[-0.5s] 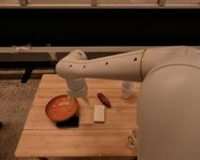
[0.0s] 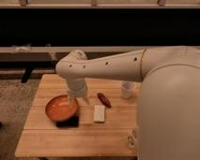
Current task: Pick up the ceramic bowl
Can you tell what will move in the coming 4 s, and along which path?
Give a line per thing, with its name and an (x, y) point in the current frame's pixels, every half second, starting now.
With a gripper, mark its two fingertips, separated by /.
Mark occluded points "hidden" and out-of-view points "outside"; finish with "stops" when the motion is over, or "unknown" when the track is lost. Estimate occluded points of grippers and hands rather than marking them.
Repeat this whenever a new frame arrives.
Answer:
black rectangular block: (67, 122) (67, 122) (67, 122) (67, 122) (67, 122) (67, 122) (67, 122) (71, 123) (73, 124)
robot's right gripper: (70, 104)/(90, 102) (70, 104)/(90, 102) (70, 104)/(90, 102) (70, 104)/(90, 102) (67, 105)/(86, 102) (68, 109)/(85, 107) (72, 113)/(84, 111) (78, 110)/(80, 110) (78, 102)/(79, 103)

